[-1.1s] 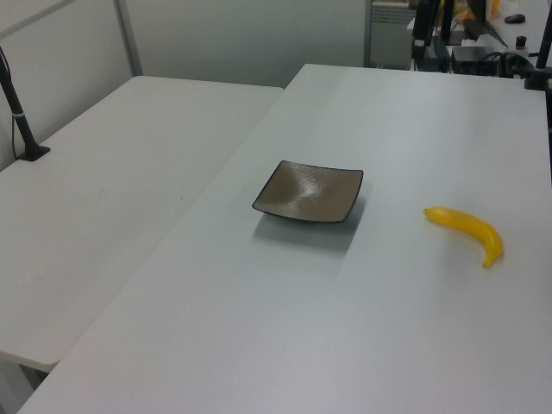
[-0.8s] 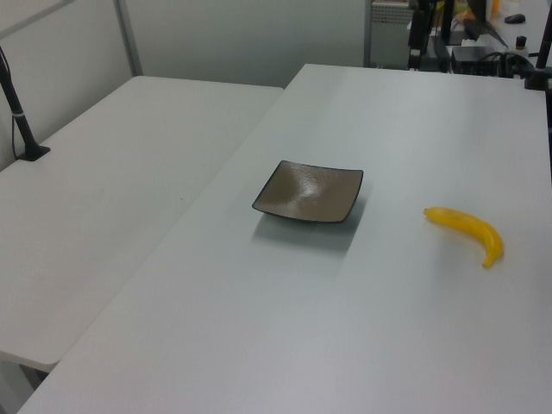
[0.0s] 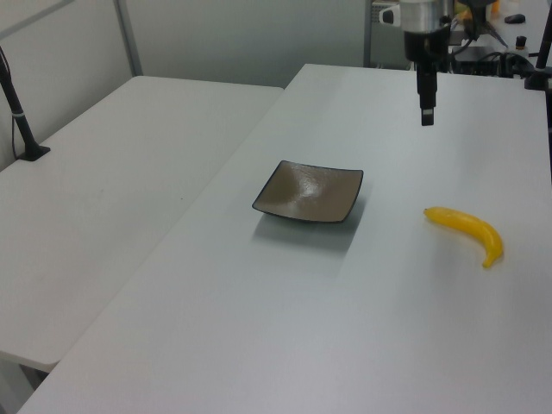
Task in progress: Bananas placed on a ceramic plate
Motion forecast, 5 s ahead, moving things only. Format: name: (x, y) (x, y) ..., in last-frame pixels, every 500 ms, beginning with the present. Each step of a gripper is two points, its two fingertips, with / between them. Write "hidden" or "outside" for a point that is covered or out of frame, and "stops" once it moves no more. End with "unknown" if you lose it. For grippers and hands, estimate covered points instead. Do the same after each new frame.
yellow banana: (471, 229) (471, 229) (471, 229) (471, 229) (471, 229) (471, 229) (474, 227) (472, 221) (468, 208) (454, 158) (441, 127)
gripper: (427, 107)/(428, 125) (441, 139)/(444, 159) (454, 168)/(446, 191) (460, 187)/(450, 211) (462, 195)/(451, 219) (461, 197)/(451, 220) (460, 207)/(454, 221) (457, 211)/(453, 220) (446, 197)/(443, 206) (430, 142)/(429, 150) (422, 122)/(421, 128)

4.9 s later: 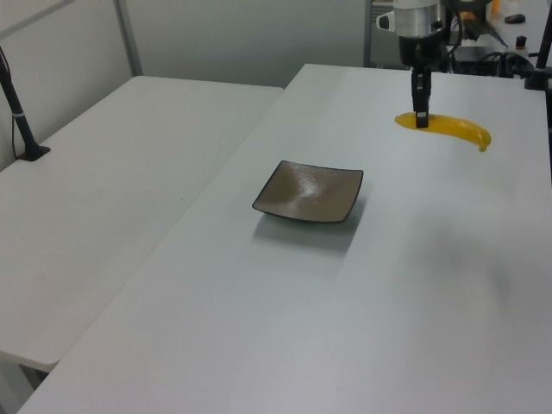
yellow banana: (446, 127) (417, 125) (364, 140) (328, 151) (315, 170) (314, 184) (312, 189) stops
gripper: (423, 121)/(422, 127) (395, 119)/(393, 125) (346, 131)/(342, 136) (318, 140)/(312, 142) (308, 159)/(301, 161) (310, 169)/(302, 171) (316, 163)/(297, 168) (338, 124)/(320, 128) (423, 54)/(407, 65) (433, 53)/(421, 68) (425, 53)/(414, 68)

